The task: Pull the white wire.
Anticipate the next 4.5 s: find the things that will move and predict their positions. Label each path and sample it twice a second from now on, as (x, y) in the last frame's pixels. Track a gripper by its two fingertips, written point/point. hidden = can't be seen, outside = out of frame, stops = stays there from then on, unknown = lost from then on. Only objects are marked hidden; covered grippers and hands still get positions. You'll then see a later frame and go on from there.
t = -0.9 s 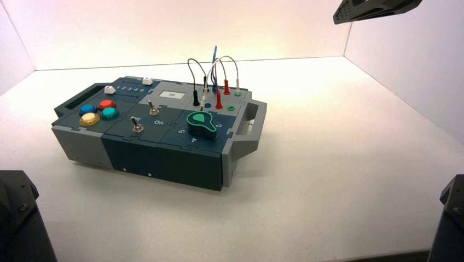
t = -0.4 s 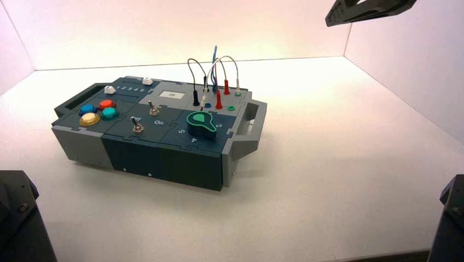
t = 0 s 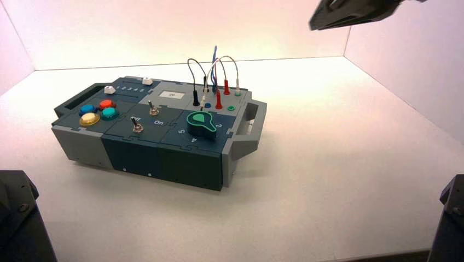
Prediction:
white wire: (218, 76) (218, 76) (218, 76) (218, 76) (217, 76) (220, 75) (224, 74) (225, 74) (225, 72) (214, 66)
robot's right gripper: (314, 20)/(336, 24) (248, 53)/(287, 54) (220, 82)/(263, 78) (220, 90)/(258, 85) (215, 85)/(249, 80) (224, 85)/(248, 82) (236, 84)/(241, 84) (238, 82)/(243, 81) (234, 81)/(239, 81) (222, 69)/(226, 69)

